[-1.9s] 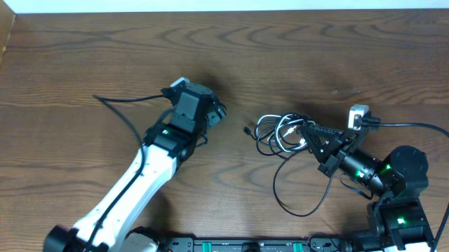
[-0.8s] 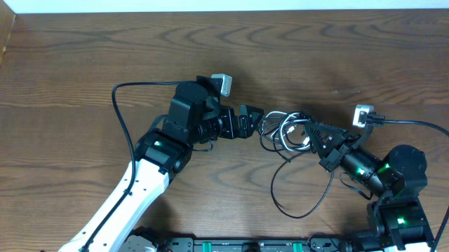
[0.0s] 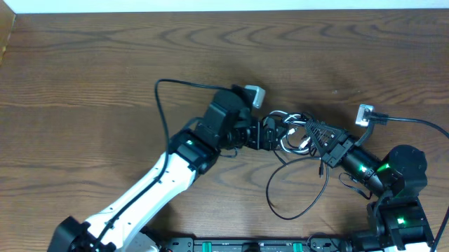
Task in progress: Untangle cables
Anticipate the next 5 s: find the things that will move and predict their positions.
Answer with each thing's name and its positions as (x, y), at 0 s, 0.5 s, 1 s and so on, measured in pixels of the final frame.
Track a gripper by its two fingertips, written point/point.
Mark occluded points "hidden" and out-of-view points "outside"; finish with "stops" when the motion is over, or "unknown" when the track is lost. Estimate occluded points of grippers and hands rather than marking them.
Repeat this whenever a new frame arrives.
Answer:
black cable: (295, 153) (295, 148) (286, 134) (269, 114) (260, 101) (273, 118) (284, 137) (276, 136) (274, 128) (284, 133) (288, 132)
white cable: (292, 132) (287, 125) (271, 112) (249, 91) (237, 78) (261, 101) (281, 119) (271, 112) (268, 106) (282, 115) (286, 113)
robot's left gripper: (264, 121)/(289, 128) (267, 117)/(268, 118) (243, 102)/(245, 102) (225, 84)/(227, 84) (220, 78)/(222, 78) (245, 92)/(247, 92) (269, 117)/(270, 118) (269, 114)/(270, 115) (254, 93)/(255, 93) (282, 116)/(283, 116) (287, 117)/(288, 118)
robot's right gripper: (306, 123)/(306, 123) (306, 124)/(306, 124) (310, 123)/(310, 123) (333, 133)/(333, 133) (345, 142)/(346, 143) (320, 125)/(332, 130) (299, 124)/(301, 123) (296, 118)/(308, 120) (284, 126)/(295, 123) (294, 114)/(297, 114) (304, 114)/(307, 115)

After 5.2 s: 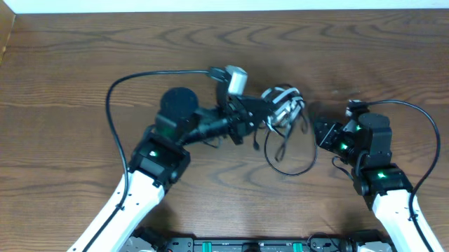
black cable: (287, 129) (272, 106) (270, 105) (269, 105) (269, 105) (272, 111) (281, 123) (283, 124) (286, 126) (288, 130) (291, 126)
white cable: (283, 106) (258, 85) (258, 85) (258, 85) (258, 86) (265, 94) (280, 106) (281, 107) (285, 109) (286, 113) (289, 111)
robot's left gripper: (275, 104)/(276, 105) (251, 85)/(252, 86) (251, 85)/(252, 85) (251, 85)/(252, 85) (251, 85)/(252, 86) (257, 93)/(257, 93) (273, 107)/(274, 107) (275, 108)/(276, 109) (276, 106)/(277, 107) (288, 114)/(288, 115) (290, 117)/(291, 118)
robot's right gripper: (314, 121)/(318, 123) (313, 118)/(324, 123) (290, 116)/(300, 116) (288, 119)/(296, 119) (289, 116)/(296, 115) (289, 115)/(296, 114) (289, 115)/(297, 113) (289, 115)/(297, 113) (289, 115)/(297, 113) (280, 120)/(290, 115) (293, 106)/(295, 105)

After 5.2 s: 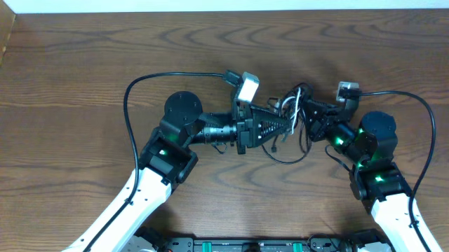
black cable: (293, 124) (314, 125) (314, 121) (314, 118) (317, 117) (320, 115) (320, 116) (307, 118) (295, 116) (290, 122) (287, 128)
white cable: (290, 110) (318, 129) (315, 125) (313, 122) (317, 125) (321, 128) (320, 133) (304, 133) (294, 122) (284, 131) (276, 143)
robot's left gripper: (292, 124)/(292, 125) (276, 137)/(276, 138) (250, 106)/(252, 110) (248, 100)/(266, 103) (294, 107)/(315, 122) (299, 114)/(317, 127) (304, 121)/(305, 122) (291, 124)/(292, 125) (278, 109)/(280, 110) (274, 110)/(275, 110) (271, 135)/(272, 136)
robot's right gripper: (301, 101)/(304, 101) (336, 107)/(342, 109) (322, 108)/(336, 113) (330, 100)/(347, 109) (335, 103)/(352, 111) (320, 120)/(335, 127) (316, 139)/(331, 148) (317, 139)/(332, 148) (316, 138)/(333, 149) (313, 131)/(332, 140) (286, 139)/(299, 129)

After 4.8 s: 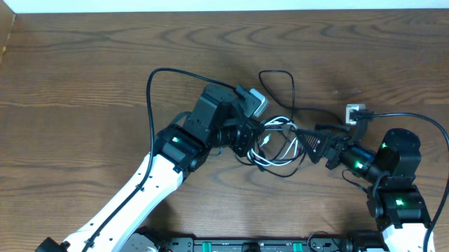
black cable: (286, 127) (290, 129) (294, 130) (299, 128) (302, 127) (297, 127) stops
white cable: (274, 142) (277, 144) (281, 145) (296, 142) (308, 139) stops
robot's left gripper: (264, 127)/(265, 128) (275, 139)/(275, 141) (279, 153)/(279, 154) (222, 103)/(222, 104) (215, 98)/(215, 99) (233, 106)/(235, 107) (225, 100)/(245, 114) (223, 108)/(245, 121) (211, 107)/(237, 110) (223, 115)/(251, 111) (260, 123)/(289, 116)
robot's right gripper: (296, 132)/(312, 126) (279, 141)/(291, 133) (300, 124)/(306, 124) (338, 129)/(350, 133) (315, 112)/(318, 112) (301, 108)/(305, 107) (306, 118)/(321, 124) (308, 104)/(331, 109) (315, 92)/(338, 98) (327, 91)/(350, 105) (328, 105)/(351, 123)

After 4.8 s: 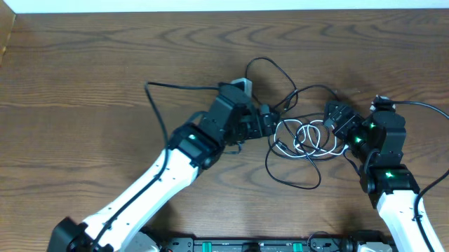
black cable: (297, 127) (297, 127) (297, 127) (293, 123) (282, 113) (278, 108) (279, 104) (273, 100) (262, 97) (254, 94) (253, 95)
white cable: (308, 139) (308, 140) (307, 140) (299, 137) (277, 130) (268, 129) (269, 128) (267, 124) (262, 123) (257, 121) (257, 122)
robot's left gripper: (253, 119)/(281, 115) (263, 133)/(290, 120) (289, 127)/(299, 121) (286, 118)/(287, 118) (275, 87)/(276, 86) (298, 84)/(299, 83) (300, 81)/(301, 80) (246, 64)/(247, 64) (204, 42)/(205, 42) (173, 22)/(173, 22) (171, 28)/(172, 29)
robot's right gripper: (328, 103)/(351, 120) (330, 108)/(353, 127) (330, 109)/(354, 128) (319, 116)/(341, 133) (283, 140)/(305, 143) (275, 139)/(299, 136) (281, 137)/(293, 137) (288, 136)/(305, 137) (269, 130)/(290, 128) (261, 133)/(268, 151) (261, 125)/(263, 145)

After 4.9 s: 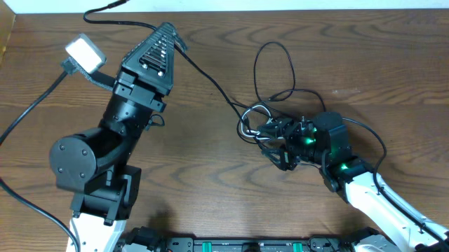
black cable: (253, 94) (257, 97) (256, 106) (257, 111) (259, 115) (260, 117) (260, 117) (260, 117) (260, 117) (261, 119) (262, 121)
white cable: (256, 122) (260, 121) (260, 115) (258, 115) (262, 123) (264, 127) (265, 126) (264, 126) (263, 124) (261, 124) (259, 123)
robot's left gripper: (170, 26)/(170, 26) (187, 48)/(187, 48) (170, 58)/(176, 58) (148, 68)/(172, 63) (151, 82)/(176, 74) (183, 96)/(202, 88) (221, 111)/(246, 110) (238, 112)/(264, 128) (249, 118)/(250, 119) (251, 105)/(252, 106) (241, 84)/(242, 85)
robot's right gripper: (259, 127)/(262, 149) (272, 121)/(272, 121) (261, 118)/(261, 118) (260, 116)/(260, 116) (259, 107)/(259, 107) (263, 98)/(263, 98) (265, 93)/(265, 93) (265, 94)/(265, 94) (263, 99)/(263, 99) (265, 101)/(265, 101) (264, 98)/(269, 108)

